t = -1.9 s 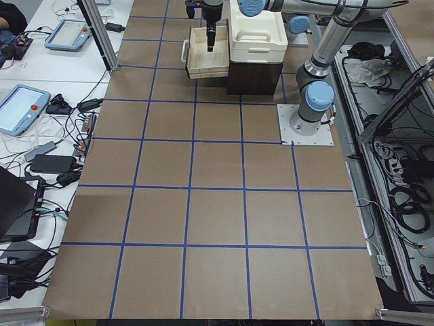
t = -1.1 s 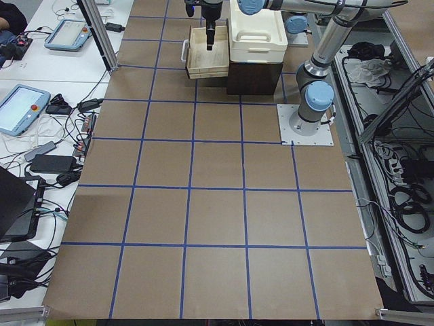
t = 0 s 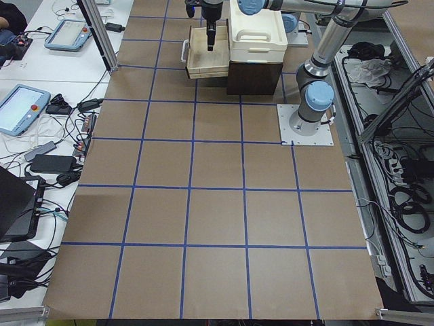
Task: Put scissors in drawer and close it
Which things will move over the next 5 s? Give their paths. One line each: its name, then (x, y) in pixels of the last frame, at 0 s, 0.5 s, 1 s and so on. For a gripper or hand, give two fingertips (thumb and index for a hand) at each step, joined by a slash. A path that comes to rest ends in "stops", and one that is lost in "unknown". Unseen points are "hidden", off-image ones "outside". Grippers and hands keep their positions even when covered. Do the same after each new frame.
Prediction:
robot's right gripper: outside outside outside outside outside/(205, 3) (216, 3)/(204, 5) (214, 3)/(202, 4) (214, 5)/(202, 6) stops

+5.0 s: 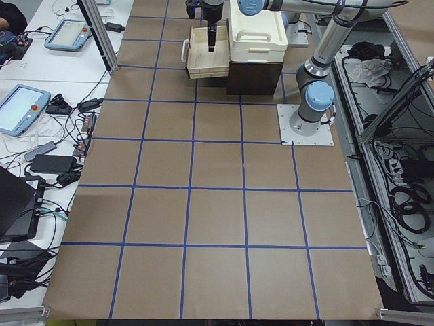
robot's right gripper: (214, 8)/(202, 8) (215, 8)/(203, 9) (214, 8)/(203, 9) (214, 9)/(203, 9) (213, 9)/(205, 9) (211, 9)/(206, 9) (208, 5)/(204, 5) (206, 0)/outside outside outside outside

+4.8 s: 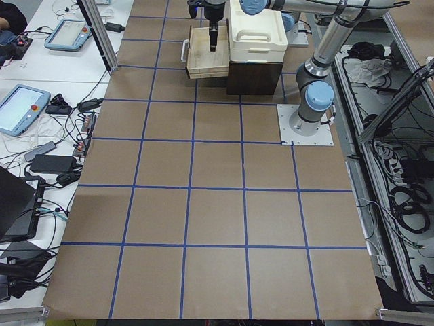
orange-handled scissors: hidden hidden hidden hidden (194, 19) (195, 22) (196, 25) (196, 28) (198, 33) (200, 38) (201, 42)
robot's right gripper: outside outside outside (199, 12)/(194, 9) (200, 19)/(196, 17) (201, 22)/(196, 20) (203, 25)/(198, 22) (203, 26)/(198, 24) (204, 31)/(199, 29) (207, 37)/(201, 35) (207, 42)/(201, 40)

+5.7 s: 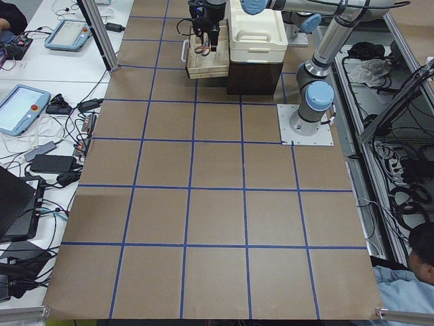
orange-handled scissors: (203, 48) (205, 51) (205, 53) (206, 55) stops
human hand: outside outside outside (364, 234)/(366, 229) (371, 227)/(376, 224) (378, 220)/(386, 219) (374, 222)/(382, 222) (370, 223)/(379, 223) (369, 229)/(373, 227) (368, 235)/(368, 231) (368, 236)/(368, 232)
robot's left gripper: (214, 52)/(213, 38) (213, 52)/(213, 38) (213, 52)/(213, 39) (213, 52)/(213, 39) (212, 53)/(212, 39) (211, 54)/(212, 40) (210, 53)/(211, 40) (200, 56)/(200, 43) (182, 56)/(183, 43) (176, 56)/(175, 44) (174, 56)/(173, 44)
robot's right gripper: (208, 46)/(203, 45) (210, 48)/(204, 47) (211, 51)/(205, 51) (210, 54)/(205, 53) (210, 55)/(205, 54) (215, 50)/(203, 48) (215, 32)/(200, 26) (213, 9)/(202, 0) outside outside outside

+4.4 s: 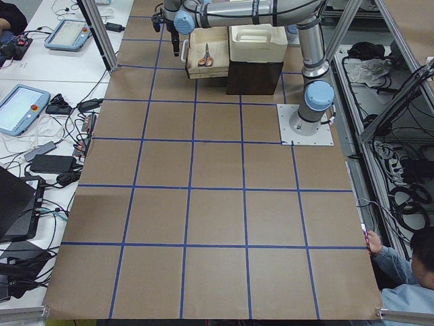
wooden drawer with white handle: (207, 52) (207, 52) (207, 52) (207, 52) (212, 52) (217, 52) (224, 51) (231, 51) (238, 51) (243, 51) (245, 51)
human hand: (368, 235)/(368, 231) (368, 236)/(368, 232) (368, 236)/(367, 232) (368, 237)/(367, 233) (367, 238)/(365, 233) (366, 240)/(364, 234) (366, 241)/(364, 237) (366, 243)/(365, 239) (366, 245)/(365, 242) (367, 250)/(365, 247) (368, 252)/(366, 249)
robot's left gripper: (177, 56)/(176, 44) (174, 55)/(173, 44) (173, 59)/(173, 47) (176, 63)/(177, 53) (182, 63)/(183, 53) (189, 57)/(189, 46) (198, 58)/(196, 47) (208, 59)/(206, 48) (215, 61)/(212, 51) (220, 63)/(218, 53) (223, 61)/(222, 51)

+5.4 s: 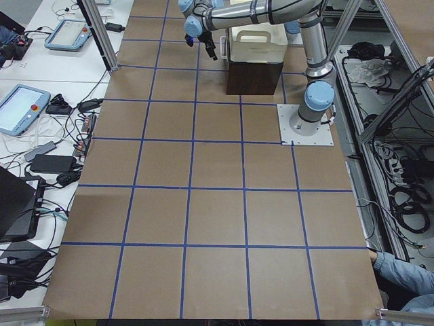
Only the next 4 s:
robot's left gripper: (216, 60)/(215, 50) (203, 50)/(203, 39) (200, 35)/(202, 23) (208, 31)/(209, 19) (208, 34)/(209, 21) (209, 35)/(210, 22) (208, 41)/(209, 27) (205, 42)/(205, 28) (201, 42)/(202, 28)

